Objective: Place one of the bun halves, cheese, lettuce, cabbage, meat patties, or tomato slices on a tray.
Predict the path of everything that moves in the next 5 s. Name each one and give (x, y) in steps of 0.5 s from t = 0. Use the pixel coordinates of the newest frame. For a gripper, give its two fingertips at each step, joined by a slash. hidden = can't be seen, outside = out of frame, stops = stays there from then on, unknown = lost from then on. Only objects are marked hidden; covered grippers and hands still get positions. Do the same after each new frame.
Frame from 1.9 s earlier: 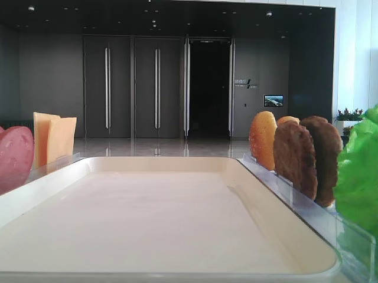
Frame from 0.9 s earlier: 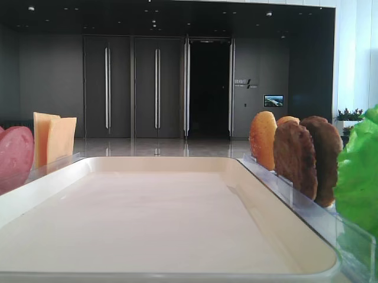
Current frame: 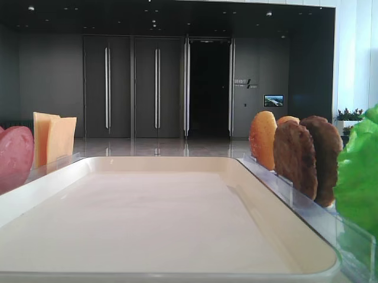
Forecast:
toasted bottom bun half: hidden hidden hidden hidden hidden hidden hidden hidden (1, 80) (74, 110) (144, 97)
black robot gripper: outside outside outside outside outside outside outside outside outside (48, 80)/(84, 78) (109, 74)/(137, 61)

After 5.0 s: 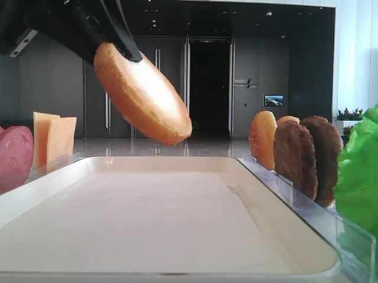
toasted bottom bun half: (142, 94) (166, 125) (169, 161) (170, 160) (170, 160) (169, 171) (174, 186) (176, 192) (167, 200) (159, 211) (156, 225)
black robot gripper: (108, 71)/(136, 59) (130, 105)/(155, 90) (136, 142)/(159, 130) (137, 141)/(161, 128) (137, 141)/(161, 128) (136, 151)/(160, 138) (139, 167)/(163, 154) (135, 177)/(163, 161) (116, 191)/(155, 168) (96, 205)/(144, 176) (54, 191)/(110, 167)

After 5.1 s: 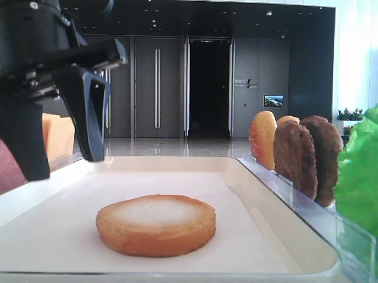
black robot gripper: (38, 177)/(95, 159) (17, 71)/(64, 64) (0, 70)/(34, 64) outside outside outside outside outside outside outside outside

